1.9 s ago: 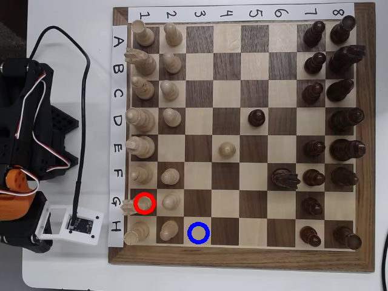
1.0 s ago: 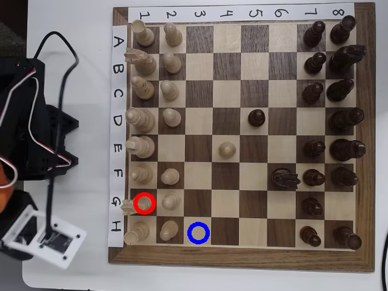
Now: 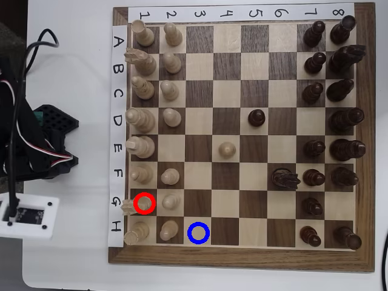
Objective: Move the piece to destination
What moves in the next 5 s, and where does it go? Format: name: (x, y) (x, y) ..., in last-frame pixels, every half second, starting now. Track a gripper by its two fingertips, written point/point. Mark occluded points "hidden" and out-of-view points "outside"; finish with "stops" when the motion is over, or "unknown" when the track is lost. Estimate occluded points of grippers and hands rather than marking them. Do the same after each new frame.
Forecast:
gripper: outside outside outside (72, 285)/outside (84, 270)/outside (107, 243)/outside (114, 225)/(105, 285) (116, 214)/(107, 284) (120, 212)/(119, 240) (122, 196)/(122, 223) (122, 191)/(120, 219)

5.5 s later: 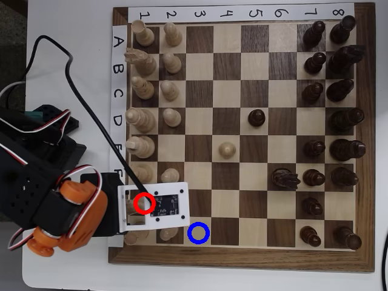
white knight chess piece: (137, 205) (137, 205) (137, 205) (137, 204) (137, 203) (137, 202) (135, 202) (132, 201) (131, 200) stops
gripper: (129, 196)/(128, 223) (128, 193)/(127, 219) (135, 196)/(133, 219) (138, 197)/(137, 204) (139, 198)/(138, 205) (140, 199)/(139, 216) (134, 196)/(132, 217) (129, 193)/(127, 213) (129, 194)/(128, 198) (133, 196)/(130, 228) (126, 190)/(124, 220)

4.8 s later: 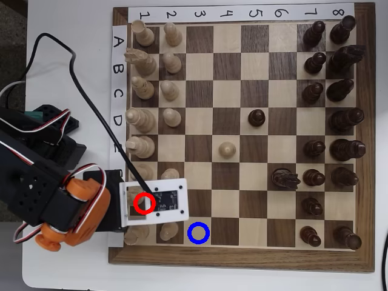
white knight chess piece: (130, 199) (129, 198) (129, 198) (129, 199) (128, 201) (124, 207) (117, 220) (128, 226) (157, 227) (176, 232) (190, 235)
gripper: (129, 192)/(127, 222) (125, 189)/(123, 217) (127, 189)/(125, 211) (126, 189)/(125, 204) (126, 189)/(124, 198) (124, 195)/(123, 204) (127, 210)/(126, 219) (140, 221)/(138, 232) (180, 224)/(179, 234) (189, 227)/(188, 236) (188, 226)/(186, 235)

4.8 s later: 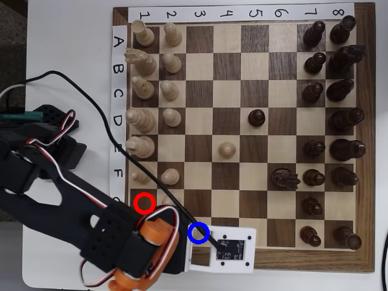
gripper: (188, 227)/(186, 235) (194, 230)/(192, 239) (192, 234)/(190, 242) (192, 234)/(190, 242) (194, 232)/(191, 243) (194, 232)/(189, 262) (169, 249)/(165, 267) outside outside outside (45, 280)/(45, 280)

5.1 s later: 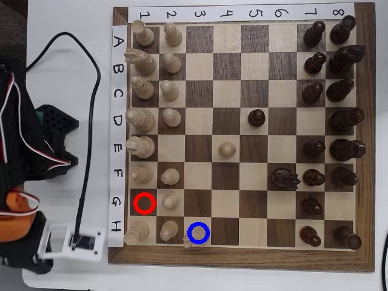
gripper: (47, 274)/(47, 274) (48, 263)/(48, 263) (44, 249)/(44, 249) stops

